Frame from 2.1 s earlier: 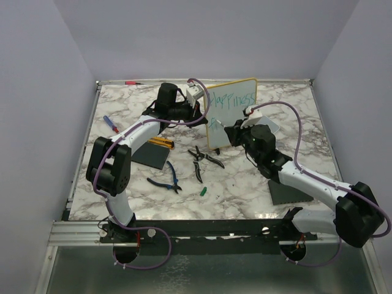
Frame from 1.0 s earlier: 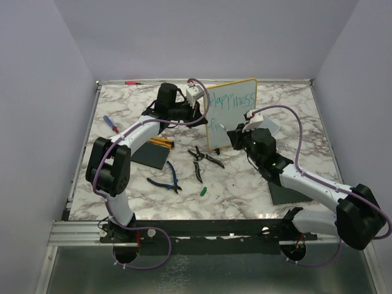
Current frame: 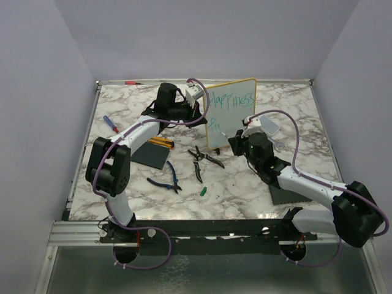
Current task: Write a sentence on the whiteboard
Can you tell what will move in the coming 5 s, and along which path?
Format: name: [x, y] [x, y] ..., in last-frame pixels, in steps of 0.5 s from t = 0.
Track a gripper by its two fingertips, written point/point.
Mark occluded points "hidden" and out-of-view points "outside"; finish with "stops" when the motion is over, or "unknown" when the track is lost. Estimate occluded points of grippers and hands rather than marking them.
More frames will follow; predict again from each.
white marker pen: [229, 139] [229, 134] [230, 133] [232, 137] [233, 136] [235, 132] [234, 131] [233, 135] [233, 131] [234, 125] [234, 133]
robot's right gripper: [230, 138]/[231, 138] [229, 133]/[230, 133] [233, 130]/[234, 129] [234, 139]/[235, 139] [235, 134]/[236, 134] [238, 131]/[239, 131] [236, 130]/[237, 129] [235, 135]/[236, 135] [236, 131]/[237, 131] [236, 123]/[237, 123] [236, 132]/[237, 132]

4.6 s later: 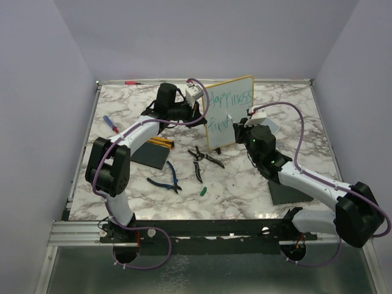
white marker pen: [234, 124] [235, 135] [238, 133] [239, 129] [238, 128] [239, 132] [240, 131] [240, 128] [238, 137] [241, 135] [244, 129]
robot's right gripper: [236, 123]/[237, 123] [236, 134]/[237, 134] [240, 132]/[241, 132] [241, 129]/[242, 129] [240, 126]/[241, 126] [241, 133]/[242, 133] [244, 127]/[245, 127] [243, 125]/[244, 125] [239, 136]/[240, 136] [242, 136]/[243, 136] [247, 129]/[248, 129]

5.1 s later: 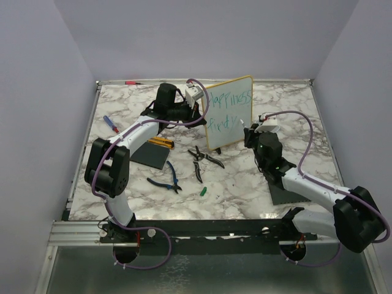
robot's right gripper: [247, 128]/[248, 128] [244, 127]/[245, 127] [244, 130]/[245, 130] [246, 125]/[247, 125] [249, 122]/[250, 122] [248, 124]/[249, 124] [248, 128]/[249, 129] [250, 126]/[251, 126] [250, 120]/[251, 120] [250, 125]/[251, 125] [249, 129]/[250, 129]

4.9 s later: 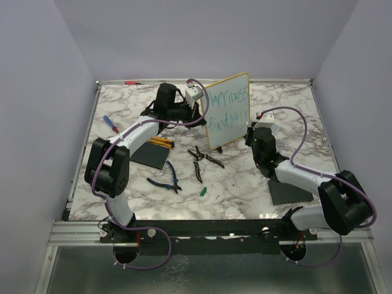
white marker pen: [249, 129] [251, 125] [259, 121] [263, 120] [265, 121] [262, 127] [251, 146] [258, 139] [260, 135] [257, 133] [255, 130]
robot's left gripper: [206, 121]/[206, 121] [206, 121]/[206, 121] [205, 120]/[206, 122] [201, 117]/[208, 125] [191, 111]/[204, 124] [156, 116]/[178, 121] [181, 161]/[200, 167] [191, 179]/[208, 186] stops
robot's right gripper: [249, 129]/[250, 129] [252, 125]/[253, 125] [264, 116]/[265, 116] [264, 120]/[265, 120] [267, 121]/[268, 121] [263, 127]/[265, 127] [254, 146]/[254, 146] [262, 141]/[263, 141] [259, 135]/[260, 135] [258, 133]/[259, 133] [258, 131]/[258, 131]

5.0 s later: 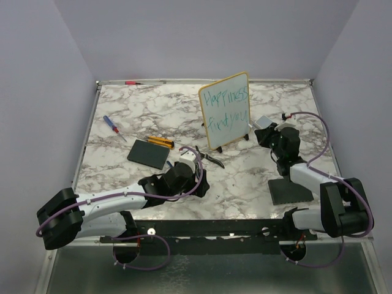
white marker pen: [255, 130] [258, 130] [270, 132] [264, 141] [262, 145] [258, 150] [247, 155] [233, 163] [228, 170] [228, 171] [225, 173]
green marker cap: hidden hidden hidden hidden hidden hidden hidden [200, 162] [206, 174] [207, 176] [208, 178]
robot's left gripper: [193, 180]/[209, 186] [193, 179]/[209, 184] [195, 181]/[209, 187] [197, 190]/[207, 194] [199, 190]/[204, 193] [200, 191]/[202, 192] [198, 166]/[198, 167] [194, 166]/[194, 166] [202, 177]/[202, 177] [203, 179]/[203, 179] [204, 180]/[204, 180]
robot's right gripper: [258, 131]/[258, 131] [260, 129]/[261, 130] [271, 134]/[272, 135] [265, 142]/[266, 142] [265, 145]/[265, 145] [261, 149]/[262, 149] [247, 153]/[247, 153] [238, 161]/[238, 161] [234, 168]/[234, 168] [233, 169]/[234, 169] [232, 171]/[233, 171]

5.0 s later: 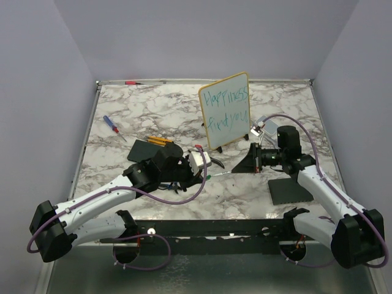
white marker pen: [225, 173] [225, 173] [225, 173] [224, 174] [223, 175] [222, 176] [221, 178] [220, 181] [217, 183] [214, 188] [212, 189]
green marker cap: [208, 178] [208, 178] [208, 178] [208, 179] [207, 180] [207, 181] [207, 183] [207, 186] [205, 188] [201, 193] [200, 195]
robot's left gripper: [204, 180]/[204, 180] [204, 181]/[204, 181] [204, 181]/[204, 181] [204, 181]/[204, 181] [203, 183]/[203, 183] [203, 183]/[203, 183] [205, 185]/[205, 185] [205, 187]/[205, 187] [202, 190]/[202, 190] [198, 194]/[198, 194] [199, 195]/[199, 196]
robot's right gripper: [232, 171]/[233, 171] [232, 170]/[232, 170] [232, 170]/[232, 170] [231, 171]/[231, 171] [230, 173]/[230, 173] [230, 173]/[230, 173] [229, 175]/[229, 174] [224, 179]/[224, 179] [220, 181]/[220, 181] [215, 185]/[215, 185] [215, 185]/[215, 185]

